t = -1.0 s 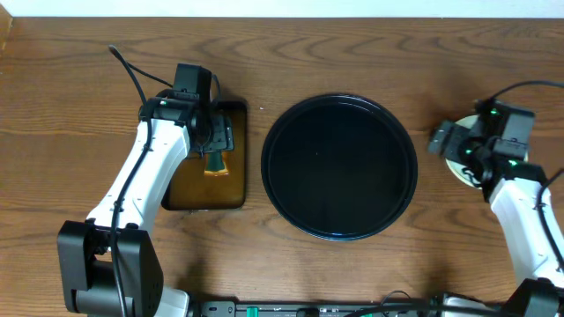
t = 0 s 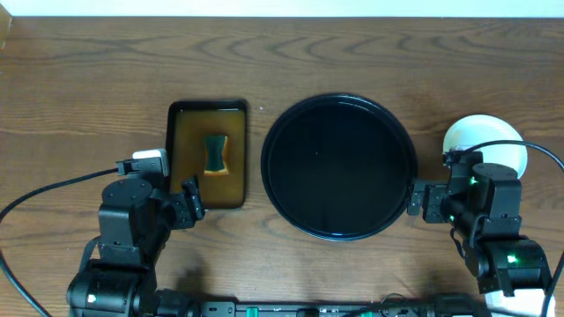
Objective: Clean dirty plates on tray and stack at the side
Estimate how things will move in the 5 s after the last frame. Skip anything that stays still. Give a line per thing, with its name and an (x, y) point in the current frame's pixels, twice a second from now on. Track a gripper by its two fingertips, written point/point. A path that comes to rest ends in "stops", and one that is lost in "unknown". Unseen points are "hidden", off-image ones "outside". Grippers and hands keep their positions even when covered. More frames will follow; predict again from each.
robot's right gripper: (408, 180)/(456, 180) (408, 183)/(456, 183) (415, 166)/(466, 163) (413, 175)/(463, 172) (408, 182)/(456, 178) stops

